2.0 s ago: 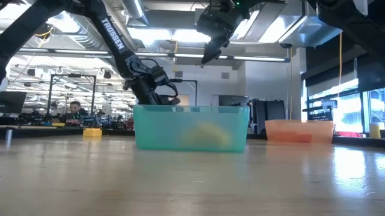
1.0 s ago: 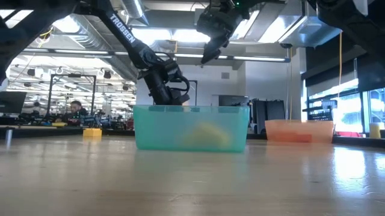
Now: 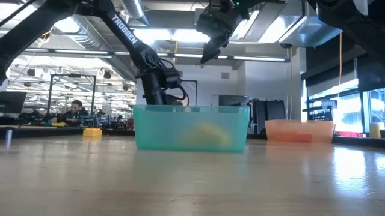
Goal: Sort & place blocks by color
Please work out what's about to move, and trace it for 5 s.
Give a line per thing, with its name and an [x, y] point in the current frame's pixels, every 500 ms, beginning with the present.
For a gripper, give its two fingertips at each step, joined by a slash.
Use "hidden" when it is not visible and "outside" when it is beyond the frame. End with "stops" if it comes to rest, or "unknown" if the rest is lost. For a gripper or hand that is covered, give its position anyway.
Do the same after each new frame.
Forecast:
small yellow block: hidden hidden hidden hidden hidden hidden hidden hidden hidden [168, 82] [164, 99]
robot's left gripper: [160, 137]/[166, 136] [170, 121]/[172, 121] [182, 113]/[181, 116] [182, 118]/[182, 121] [185, 118]/[183, 121] [186, 116]/[184, 118] [187, 122]/[184, 124] [185, 131]/[182, 133] [185, 131]/[183, 132] [174, 97]/[172, 95] [173, 75]/[170, 71]
robot's right gripper: [204, 55]/[202, 62] [205, 54]/[202, 62] [213, 55]/[210, 63] [213, 55]/[210, 63] [213, 55]/[210, 63] [212, 51]/[208, 60] [211, 50]/[208, 60] [211, 50]/[207, 60] [211, 50]/[207, 60] [226, 34]/[222, 44] [233, 32]/[229, 40]

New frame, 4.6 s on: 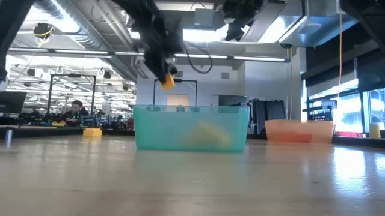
small yellow block: [168, 82] [164, 103] [159, 125] [157, 137] stops
long yellow block: [92, 133] [92, 133] [92, 133] [92, 133] [92, 133] [92, 133] [92, 133] [92, 133] [94, 133] [96, 133] [104, 133]
robot's left gripper: [170, 88]/[168, 86] [176, 82]/[172, 79] [166, 119]/[163, 117] [165, 119]/[161, 116] [130, 84]/[138, 84] [95, 93]/[105, 96] [91, 111]/[102, 112] [87, 121]/[98, 123] [89, 127]/[100, 129] [92, 128]/[103, 128] [99, 128]/[108, 128]
robot's right gripper: [230, 31]/[225, 40] [233, 30]/[228, 38] [230, 22]/[225, 32] stops

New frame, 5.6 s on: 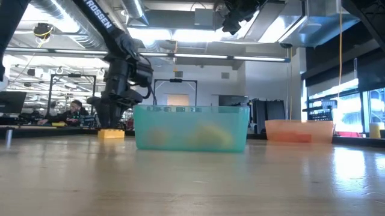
long yellow block: [111, 134] [115, 134] [115, 134] [115, 134] [114, 134] [115, 134] [120, 128] [144, 90] [177, 78] [176, 109] [175, 122]
robot's left gripper: [106, 129]/[113, 128] [110, 129]/[117, 129] [115, 124]/[121, 125] [119, 126]/[126, 127] [114, 135]/[120, 137] [114, 138]/[119, 141] [119, 131]/[123, 133] [145, 93]/[149, 91] [180, 80]/[182, 74] [180, 115]/[182, 111] [180, 119]/[182, 115]
robot's right gripper: [230, 21]/[223, 30] [230, 21]/[223, 30] [230, 21]/[223, 30] [231, 22]/[224, 30] [231, 22]/[224, 30] [231, 22]/[224, 30] [231, 22]/[224, 31] [235, 25]/[229, 32] [239, 24]/[234, 32] [238, 22]/[234, 31] [237, 19]/[233, 28]

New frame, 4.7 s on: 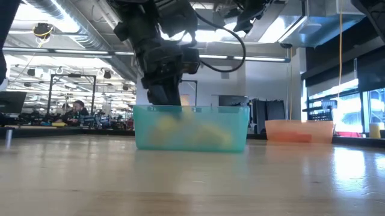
long yellow block: [174, 122] [176, 121] [175, 135] stops
robot's left gripper: [178, 123]/[180, 119] [180, 120]/[181, 116] [180, 120]/[182, 116] [180, 90]/[182, 86] [160, 27]/[160, 26] outside outside outside outside outside [85, 12]/[85, 12]
robot's right gripper: [238, 22]/[234, 31] [237, 19]/[233, 28] [237, 19]/[233, 28] outside/[238, 8] outside outside outside outside outside outside [307, 12]/[307, 12]

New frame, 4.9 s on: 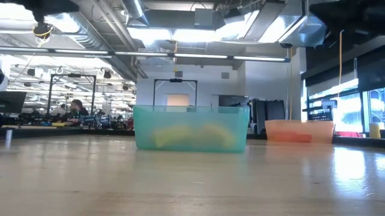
robot's left gripper: [78, 6]/[78, 6] [99, 25]/[99, 25] [102, 28]/[102, 28] [102, 28]/[102, 28] [103, 36]/[103, 36] [108, 50]/[108, 50] [103, 56]/[103, 56] [105, 65]/[105, 65] stops
robot's right gripper: [309, 6]/[309, 6] [306, 18]/[306, 18] [305, 27]/[305, 27] [299, 49]/[299, 49] [299, 49]/[299, 49] [299, 49]/[299, 49] [298, 55]/[298, 55] stops

